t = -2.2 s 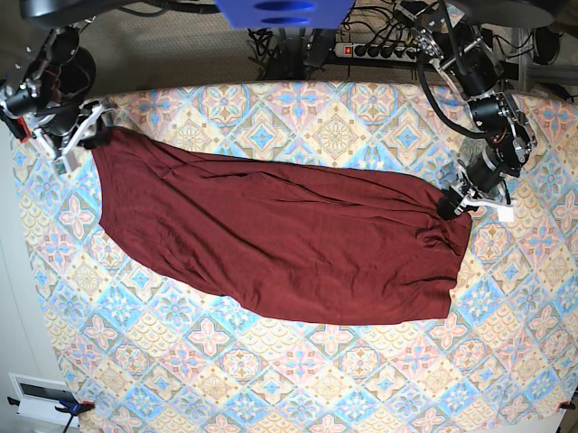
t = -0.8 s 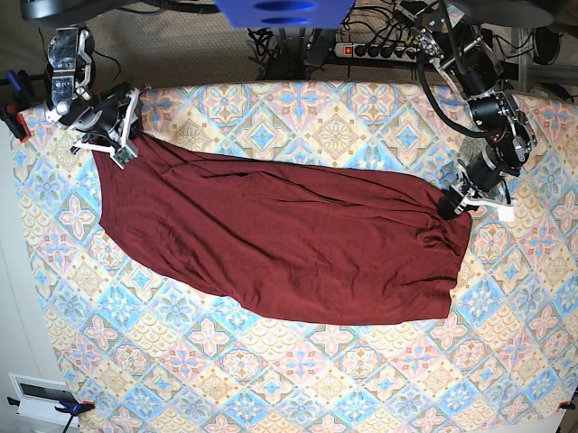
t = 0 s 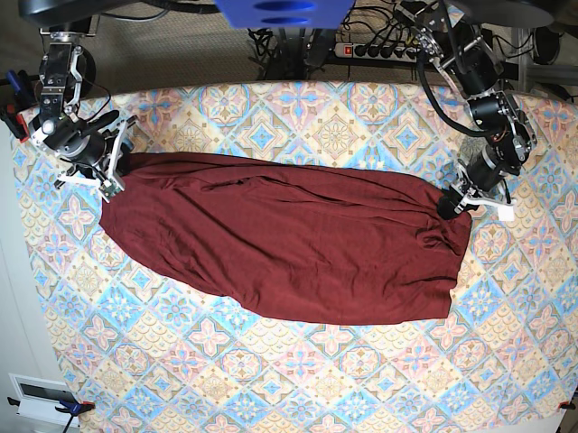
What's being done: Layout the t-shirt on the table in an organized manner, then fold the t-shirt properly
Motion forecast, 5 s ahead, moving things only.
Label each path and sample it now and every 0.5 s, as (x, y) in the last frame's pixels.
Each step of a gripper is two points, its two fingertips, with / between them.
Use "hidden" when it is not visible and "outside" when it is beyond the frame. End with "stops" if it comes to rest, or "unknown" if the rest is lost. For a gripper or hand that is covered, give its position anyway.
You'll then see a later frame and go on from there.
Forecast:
dark red t-shirt: (288, 235) (288, 235) (288, 235) (288, 235) (288, 235) (288, 235) (288, 235) (288, 235) (288, 236) (292, 226) (297, 207)
robot's left gripper: (440, 211)/(439, 212) (440, 211)/(439, 212) (440, 211)/(439, 212) (440, 211)/(439, 212) (440, 209)/(439, 210) (440, 209)/(439, 210) (440, 209)/(439, 210) (440, 209)/(439, 210) (440, 208)/(439, 209) (453, 185)/(453, 186) (460, 160)/(459, 161)
robot's right gripper: (118, 168)/(117, 169) (106, 172)/(101, 176) (96, 159)/(86, 165) (106, 137)/(94, 141) (120, 130)/(107, 129) (122, 149)/(109, 148) (125, 168)/(113, 166) (124, 165)/(112, 163) (118, 168)/(118, 168) (109, 148)/(108, 148) (109, 132)/(109, 132)

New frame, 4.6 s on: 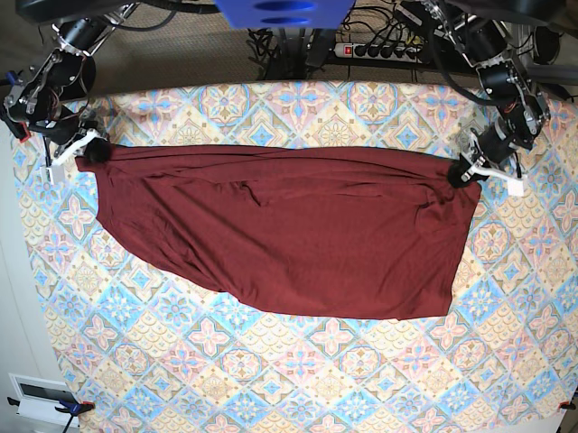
dark red t-shirt: (293, 224) (299, 203) (304, 186) (305, 181) (304, 179) (304, 179) (304, 179) (304, 179) (304, 177) (302, 174) (300, 171)
robot's left gripper: (454, 183)/(453, 184) (464, 153)/(463, 153) (484, 118)/(483, 119) (483, 118)/(482, 119) (492, 115)/(485, 123) (520, 134)/(514, 143) (520, 239)/(509, 247) (492, 257)/(484, 267) (446, 260)/(437, 265) (456, 252)/(454, 252) (467, 252)/(465, 252)
robot's right gripper: (107, 152)/(107, 152) (109, 128)/(108, 128) (116, 116)/(116, 116) (118, 111)/(115, 111) (97, 113)/(90, 113) (87, 119)/(80, 120) (114, 183)/(106, 185) (110, 175)/(101, 178) (110, 176)/(102, 178) (116, 190)/(108, 193) (137, 212)/(129, 216)

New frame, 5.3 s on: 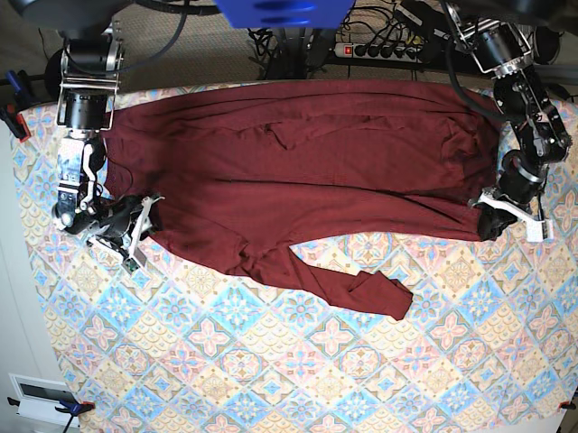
dark red t-shirt: (299, 170) (299, 170) (299, 170) (297, 171) (292, 167) (287, 163) (286, 160) stops
robot's left gripper: (485, 238)/(483, 238) (492, 233)/(490, 234) (491, 234)/(490, 234) (492, 241)/(490, 242) (486, 220)/(484, 220) (487, 180)/(486, 180) (468, 165)/(467, 165) (468, 147)/(466, 147) (488, 149)/(474, 152) (496, 160)/(484, 165) (496, 161)/(484, 165)
robot's right gripper: (155, 222)/(145, 228) (169, 220)/(154, 228) (153, 223)/(151, 223) (120, 235)/(120, 235) (109, 218)/(109, 218) (108, 186)/(108, 187) (111, 159)/(111, 159) (98, 152)/(98, 152) (100, 169)/(88, 177) (162, 241)/(150, 251) (218, 231)/(207, 239)

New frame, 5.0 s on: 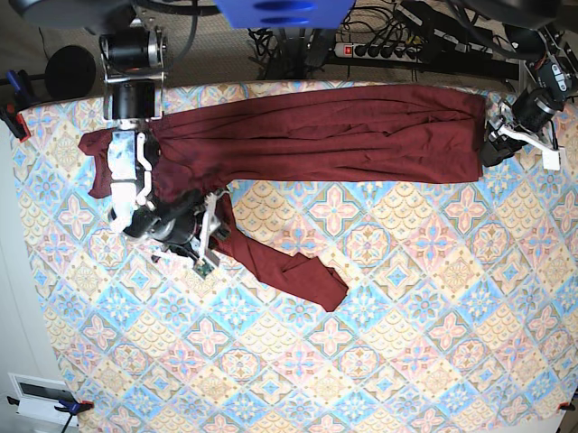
dark red t-shirt: (284, 156) (284, 156) (284, 156) (284, 156) (284, 156) (284, 156) (284, 156) (294, 149) (296, 145) stops
robot's left gripper: (496, 161)/(484, 165) (493, 165)/(481, 170) (493, 165)/(481, 170) (493, 167)/(481, 172) (493, 167)/(481, 172) (493, 167)/(481, 172) (492, 167)/(481, 172) (490, 166)/(479, 172) (488, 173)/(476, 178) (438, 210)/(425, 211) (315, 223)/(299, 216)
robot's right gripper: (218, 231)/(207, 239) (226, 256)/(216, 262) (251, 240)/(241, 247) (249, 241)/(239, 248) (234, 255)/(224, 262) (243, 240)/(234, 247) (239, 247)/(238, 248) (251, 201)/(250, 202) (281, 125)/(281, 127) (265, 113)/(257, 130) (241, 141)/(231, 156)

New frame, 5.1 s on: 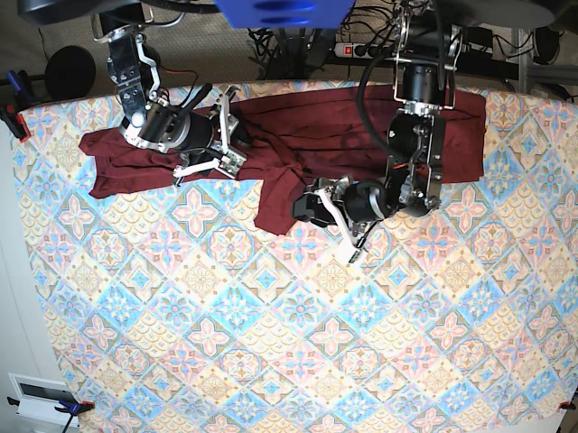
dark red t-shirt: (296, 144) (296, 144) (296, 145) (297, 145) (298, 143) (296, 140) (296, 140) (296, 140) (296, 140) (297, 140) (311, 143)
robot's left gripper: (309, 220)/(294, 214) (291, 205)/(275, 198) (272, 194)/(272, 194) (340, 239)/(339, 239) (442, 197)/(442, 197) (466, 163)/(465, 163) (472, 149)/(464, 149) (513, 136)/(493, 142) (496, 141)/(479, 146) (474, 134)/(455, 138) (455, 134)/(452, 135)
robot's right gripper: (241, 141)/(231, 156) (242, 139)/(233, 153) (242, 140)/(232, 155) (237, 144)/(227, 158) (238, 144)/(228, 158) (237, 166)/(227, 180) (237, 160)/(227, 174) (237, 153)/(227, 167) stops

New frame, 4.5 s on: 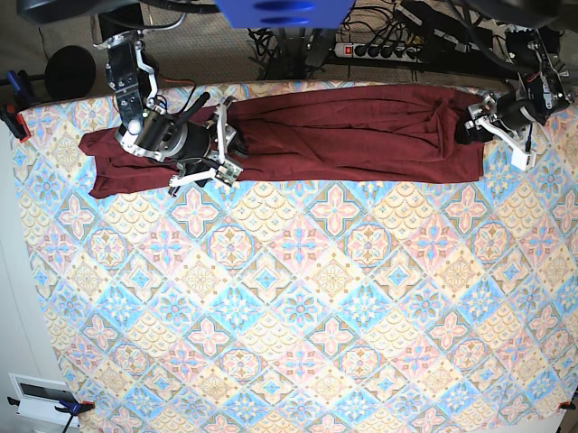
dark red t-shirt: (296, 140) (310, 143) (341, 145) (362, 146) (343, 146) (332, 146) (328, 145) stops
robot's left gripper: (475, 134)/(456, 138) (455, 134)/(451, 135) (511, 150)/(509, 151) (531, 174)/(528, 175) (455, 158)/(452, 158) (383, 146)/(379, 145) (437, 162)/(416, 160) (410, 160)/(391, 159) (381, 192)/(363, 193) (407, 169)/(386, 164) (404, 169)/(383, 165)
robot's right gripper: (238, 153)/(228, 167) (237, 154)/(227, 168) (236, 132)/(226, 146) (235, 137)/(225, 151) (211, 150)/(200, 163) (212, 150)/(200, 163) (212, 152)/(200, 165) (212, 155)/(201, 169) (212, 154)/(201, 167) (153, 157)/(139, 169) (169, 155)/(151, 165)

